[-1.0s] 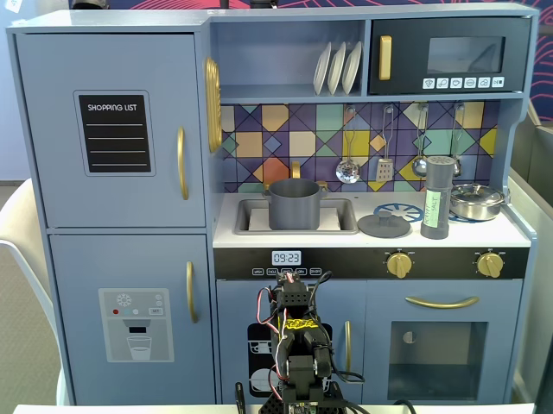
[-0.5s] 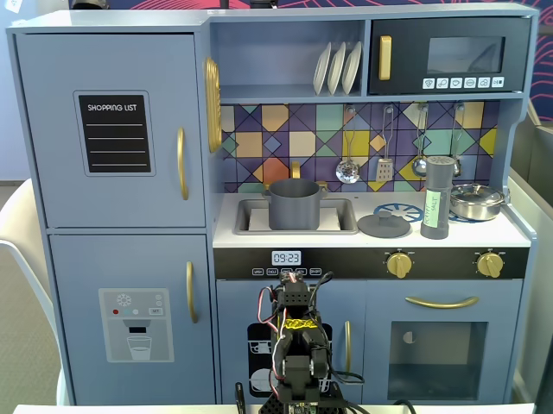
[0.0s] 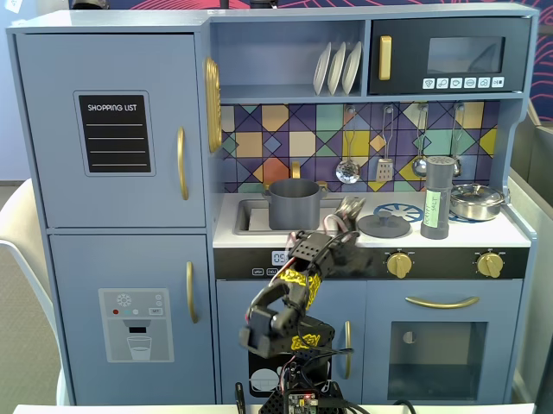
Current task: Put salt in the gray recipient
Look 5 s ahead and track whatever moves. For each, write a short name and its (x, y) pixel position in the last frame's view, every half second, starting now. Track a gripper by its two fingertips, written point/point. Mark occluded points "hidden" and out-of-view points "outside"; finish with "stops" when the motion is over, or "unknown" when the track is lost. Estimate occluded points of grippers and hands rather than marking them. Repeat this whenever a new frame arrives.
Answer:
gray salt shaker with green label: (437, 198) (437, 198) (438, 197) (438, 196) (424, 190) (351, 163) (292, 143) (288, 155) (282, 145) (283, 149) (290, 142)
black robot gripper: (360, 257)/(370, 257) (405, 201)/(428, 197) (414, 197)/(438, 195) (423, 194)/(449, 193) (417, 184)/(440, 188) (351, 154)/(357, 168) (298, 132)/(288, 154) (297, 146)/(281, 162) (292, 139)/(275, 155) (292, 141)/(275, 158) (294, 130)/(287, 152)

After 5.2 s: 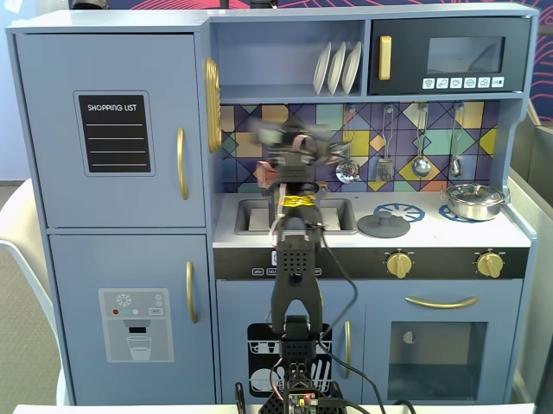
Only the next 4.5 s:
gray salt shaker with green label: (294, 138) (380, 158) (433, 177) (437, 188) (441, 197) stops
black robot gripper: (295, 124)/(293, 149) (374, 151)/(390, 159) (424, 174)/(452, 171) (429, 184)/(457, 182) (433, 192)/(461, 192) (435, 204)/(461, 206) (385, 218)/(398, 221) (294, 278)/(301, 278) (291, 290)/(297, 290) (291, 292)/(297, 292)

